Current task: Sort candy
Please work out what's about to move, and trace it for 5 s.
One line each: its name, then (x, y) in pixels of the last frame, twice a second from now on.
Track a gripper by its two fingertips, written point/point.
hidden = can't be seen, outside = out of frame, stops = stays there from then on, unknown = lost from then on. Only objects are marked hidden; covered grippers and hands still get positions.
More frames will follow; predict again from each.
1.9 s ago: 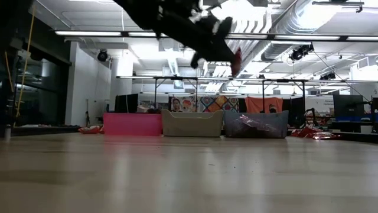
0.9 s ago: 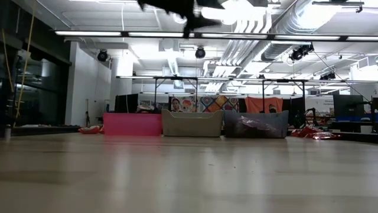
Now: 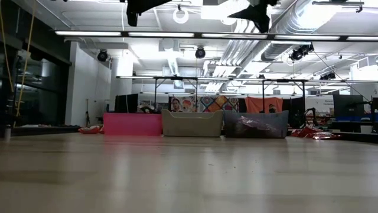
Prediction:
red candy packet: (324, 135) (324, 135) (324, 135) (324, 135) (307, 104) (286, 64) hidden hidden (234, 50) (246, 114) (248, 114)
robot's left gripper: outside (171, 7)/outside (171, 8)/outside (171, 9)/outside (169, 13)/outside (169, 17)/(173, 3) (169, 16)/(173, 2) (171, 14)/outside (171, 10)/outside stops
robot's right gripper: outside/(226, 17) (281, 80)/(296, 81) (315, 118)/(335, 117) (315, 134)/(336, 135) (320, 133)/(322, 133) (292, 72)/(292, 72) (250, 2)/(250, 3) (238, 6)/(238, 7) (235, 52)/(235, 52) (242, 92)/(250, 94) (229, 20)/(232, 37)

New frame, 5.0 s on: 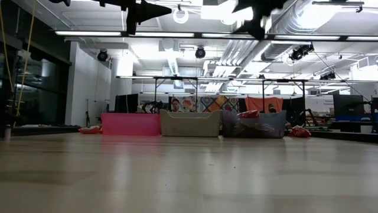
robot's left gripper: (171, 10)/outside (174, 2)/outside (173, 4)/outside (108, 36)/(109, 16) outside outside outside outside outside stops
robot's right gripper: (229, 20)/(232, 37) outside outside/(263, 0) outside/(237, 16) (228, 17)/(231, 33) (232, 24)/(235, 38) (228, 16)/(230, 32) outside outside outside outside

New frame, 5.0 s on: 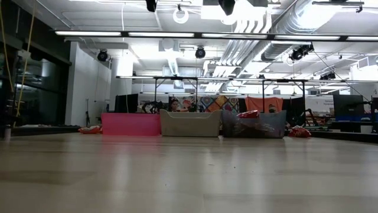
red candy packet: hidden hidden (234, 25) (252, 85) (253, 111) stops
robot's left gripper: outside outside (154, 18)/(156, 2) (158, 9)/outside (158, 6)/outside (158, 6)/outside (158, 8)/outside (157, 9)/outside (156, 15)/outside (155, 18)/(160, 4) (155, 19)/(160, 6)
robot's right gripper: outside outside (232, 35)/(233, 36) (251, 84)/(254, 86) (240, 78)/(250, 86) (229, 8)/(231, 28) (241, 48)/(254, 56) (276, 102)/(293, 104) (284, 121)/(302, 121) (293, 125)/(307, 125) (296, 128)/(308, 127)

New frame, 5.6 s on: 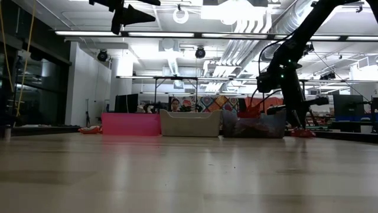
red candy packet: (304, 133) (296, 120) (273, 68) (265, 51) (257, 33) (255, 53) (256, 98) (253, 108) stops
robot's left gripper: (155, 19)/(160, 6) (156, 18)/(160, 4) (158, 11)/outside (159, 8)/outside (158, 11)/outside (158, 12)/outside (158, 13)/outside (157, 14)/outside (158, 14)/outside (158, 13)/outside (92, 4)/outside
robot's right gripper: (303, 129)/(305, 129) (296, 112)/(296, 112) (276, 69)/(276, 69) (269, 26)/(270, 26) (260, 24)/(260, 24) (253, 32)/(253, 32) (262, 92)/(264, 92) (251, 77)/(262, 84) outside/(234, 10) outside outside/(224, 2)

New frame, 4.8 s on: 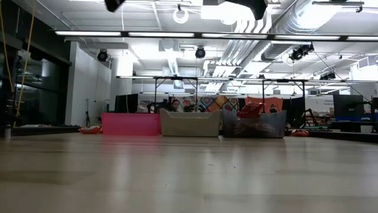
robot's left gripper: outside outside outside outside outside outside (43, 64)/(41, 62) outside outside outside outside
robot's right gripper: outside outside/(224, 5) outside/(225, 16) (226, 3)/(227, 21) (226, 5)/(227, 22) (228, 8)/(229, 25) (228, 8)/(229, 25) (229, 10)/(230, 27) (232, 16)/(233, 32) stops

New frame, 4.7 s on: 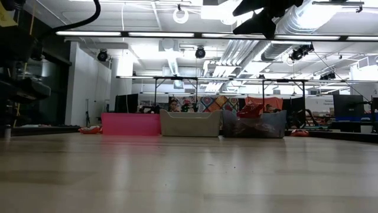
orange candy packet: hidden hidden hidden (152, 7) (145, 37) (133, 86) hidden hidden hidden hidden hidden
robot's left gripper: outside outside (94, 17)/(94, 17) outside (146, 34)/(146, 34) (127, 92)/(127, 92) (125, 97)/(130, 96) (144, 40)/(147, 28) (145, 8)/outside (145, 8)/outside (134, 15)/(134, 1)
robot's right gripper: (233, 17)/(234, 33) (233, 17)/(234, 33) (231, 15)/(233, 31) outside/(223, 9) outside/(223, 11) outside/(223, 13) outside/(223, 13) outside/(223, 13) (221, 2)/(226, 17) (268, 53)/(283, 55) (290, 106)/(305, 107)

